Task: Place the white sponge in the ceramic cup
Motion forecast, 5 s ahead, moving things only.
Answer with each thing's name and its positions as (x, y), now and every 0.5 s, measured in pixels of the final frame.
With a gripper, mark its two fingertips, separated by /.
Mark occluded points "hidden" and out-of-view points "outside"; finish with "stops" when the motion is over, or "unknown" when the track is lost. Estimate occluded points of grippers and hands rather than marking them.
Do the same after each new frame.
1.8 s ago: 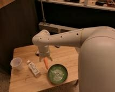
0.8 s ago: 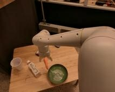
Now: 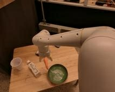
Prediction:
robot's right gripper: (40, 61)/(51, 59) (41, 60)/(52, 58) (49, 51)/(58, 46) (53, 46)/(61, 41) (52, 45)/(60, 40) (54, 42)/(60, 37) (54, 45)/(58, 39) (53, 47)/(57, 41) (54, 45)/(58, 40) (54, 47)/(58, 41) (55, 47)/(58, 41)

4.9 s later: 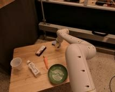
blue-grey sponge: (56, 44) (56, 44) (56, 44) (56, 44) (53, 43) (45, 43) (36, 44) (28, 46) (25, 46) (25, 47) (24, 48)
robot's right gripper: (55, 47)/(58, 41) (55, 47)/(59, 41) (56, 48)/(59, 42) (56, 47)/(58, 44) (52, 44)/(53, 44) (46, 45)/(46, 44) (37, 45)/(37, 44) (32, 46)/(31, 46) (29, 47)/(29, 46) (27, 48)/(27, 47) (27, 47)/(27, 47)

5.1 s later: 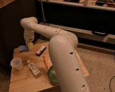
blue-grey sponge: (24, 49) (25, 49) (22, 49) (17, 50) (15, 50) (16, 50) (16, 50) (17, 48) (18, 50) (19, 52) (19, 55)
robot's right gripper: (27, 47)/(27, 47) (28, 47)/(28, 47) (25, 47)/(25, 47) (18, 46)/(18, 46) (19, 46)/(18, 46) (19, 46)/(18, 46) (19, 46)/(18, 46) (19, 45)/(18, 44) (21, 45)/(20, 45) (20, 48)/(19, 47) (20, 51)/(20, 51)

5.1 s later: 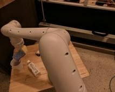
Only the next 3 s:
blue-grey sponge: (19, 55) (18, 56) (16, 58) (18, 58) (18, 58) stops
robot's right gripper: (20, 52)/(20, 51) (18, 53)/(17, 53) (18, 54)/(17, 54) (20, 54)/(20, 53) (18, 53)/(17, 52) (18, 53)/(17, 53) (19, 54)/(18, 53)

